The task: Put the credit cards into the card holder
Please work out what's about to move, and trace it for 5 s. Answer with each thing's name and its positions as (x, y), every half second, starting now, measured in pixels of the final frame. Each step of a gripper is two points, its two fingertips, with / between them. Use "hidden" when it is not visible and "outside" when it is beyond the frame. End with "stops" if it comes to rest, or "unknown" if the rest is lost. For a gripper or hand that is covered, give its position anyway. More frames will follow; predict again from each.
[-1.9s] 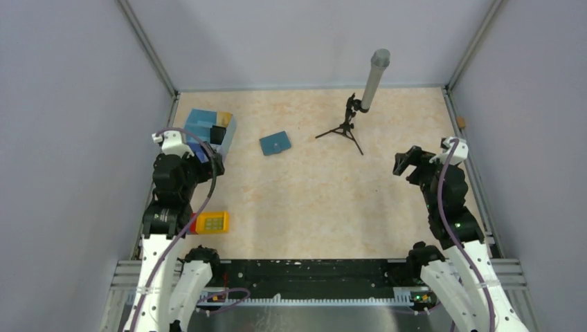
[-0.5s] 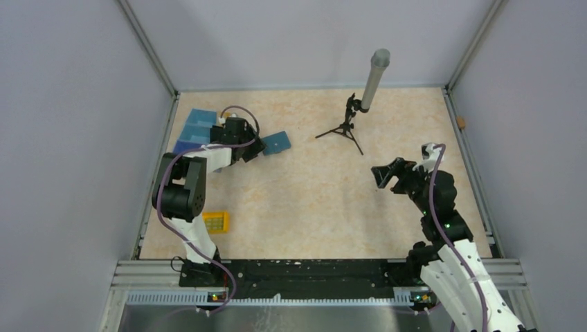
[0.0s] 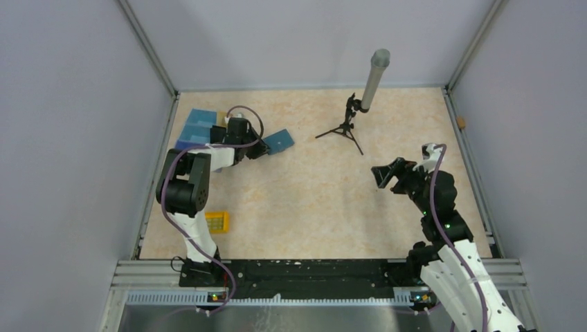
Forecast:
blue card holder: (278, 142) (282, 142) (283, 142) (285, 143) (291, 158) (301, 184) (304, 183) (307, 191) (308, 197) stops
robot's left gripper: (268, 150)/(270, 148) (280, 154)/(289, 151) (263, 141)/(275, 138) (272, 148)/(281, 146) (284, 160)/(284, 160) (293, 188)/(293, 188) (294, 190)/(294, 190) (296, 200)/(296, 200) (296, 201)/(299, 202) (301, 198)/(305, 202) (306, 197)/(306, 197)
robot's right gripper: (374, 167)/(393, 170) (373, 168)/(393, 171) (372, 169)/(391, 172) (371, 170)/(389, 173) (364, 176)/(380, 177) (338, 190)/(351, 189) (320, 186)/(329, 183) (316, 180)/(318, 179) (314, 184)/(314, 184) (313, 188)/(313, 188) (317, 189)/(322, 180)

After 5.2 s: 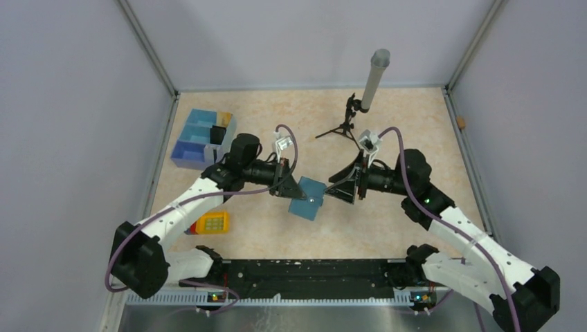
blue card holder: (307, 198) (303, 210) (300, 213) (299, 214) (296, 213) (290, 218) (291, 213) (290, 215) (289, 215) stops
robot's left gripper: (306, 196)/(306, 196) (303, 207)/(303, 207) (301, 209)/(301, 209) (299, 213)/(299, 213) (297, 202)/(297, 202) (287, 217)/(287, 217) (288, 212)/(288, 212) (288, 214)/(288, 214) (280, 217)/(290, 214) (276, 215)/(295, 211) (276, 214)/(292, 210)
robot's right gripper: (324, 189)/(328, 180) (312, 210)/(313, 203) (307, 218)/(307, 213) (304, 220)/(304, 220) (306, 230)/(305, 221) (307, 211)/(323, 206) (300, 219)/(312, 218) (298, 211)/(305, 210) (304, 212)/(304, 212) (298, 206)/(298, 206) (298, 207)/(298, 207)

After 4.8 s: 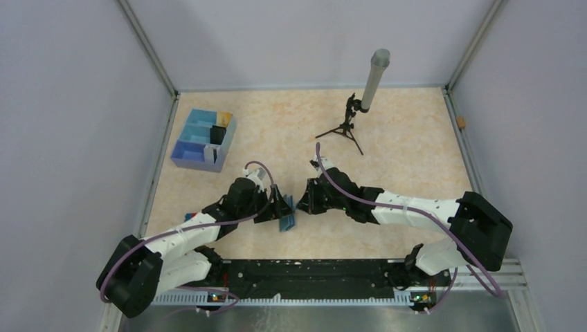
robot's left gripper: (277, 215)/(293, 211) (274, 217)/(291, 213) (274, 213)/(289, 211) (271, 211)/(287, 210) stops
robot's right gripper: (297, 206)/(298, 206) (299, 208)/(299, 208) (300, 207)/(300, 207) (300, 207)/(301, 207) (301, 208)/(302, 208) (307, 207)/(307, 207) (302, 209)/(312, 207) (287, 213)/(302, 210) (283, 216)/(297, 214) (281, 218)/(295, 215) (286, 217)/(293, 216)

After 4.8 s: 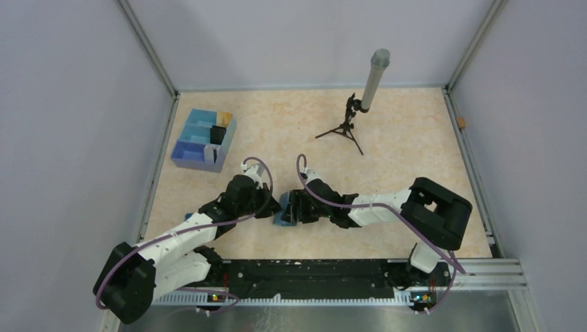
robot's left gripper: (282, 208)/(282, 208) (280, 210)/(283, 209) (269, 213)/(270, 213) (269, 214)/(269, 214) (269, 215)/(272, 215) (267, 216)/(272, 215) (253, 215)/(268, 212) (251, 215)/(265, 212) (247, 207)/(262, 203) (270, 197)/(283, 194) (272, 215)/(282, 211)
robot's right gripper: (282, 218)/(294, 217) (290, 215)/(290, 215) (292, 215)/(292, 215) (299, 211)/(313, 210) (289, 203)/(297, 201) (281, 209)/(286, 207) (290, 216)/(296, 215) (290, 215)/(295, 214) (293, 215)/(299, 214) (290, 212)/(296, 211) (294, 215)/(299, 214)

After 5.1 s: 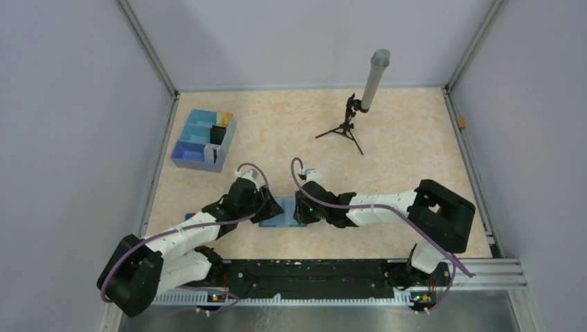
robot's left gripper: (272, 214)/(282, 210) (261, 199)/(279, 194) (213, 160)/(233, 148) (206, 153)/(219, 142) (208, 153)/(218, 144) (210, 150)/(214, 146) (210, 150)/(213, 147) (208, 152)/(212, 149) (208, 154)/(212, 150) (206, 155)/(210, 152) (203, 156)/(206, 153)
robot's right gripper: (295, 216)/(300, 215) (297, 215)/(306, 212) (301, 197)/(313, 192) (308, 201)/(320, 197) stops

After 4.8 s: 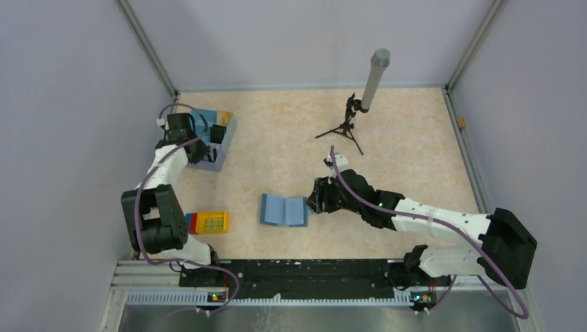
robot's left gripper: (202, 156)/(206, 153) (204, 154)/(207, 152) (203, 156)/(205, 154) (200, 165)/(203, 163) (192, 166)/(205, 155) (194, 150)/(207, 142) (198, 151)/(209, 145) (202, 151)/(209, 147) (200, 152)/(206, 150) (190, 152)/(202, 143) (192, 155)/(202, 146)

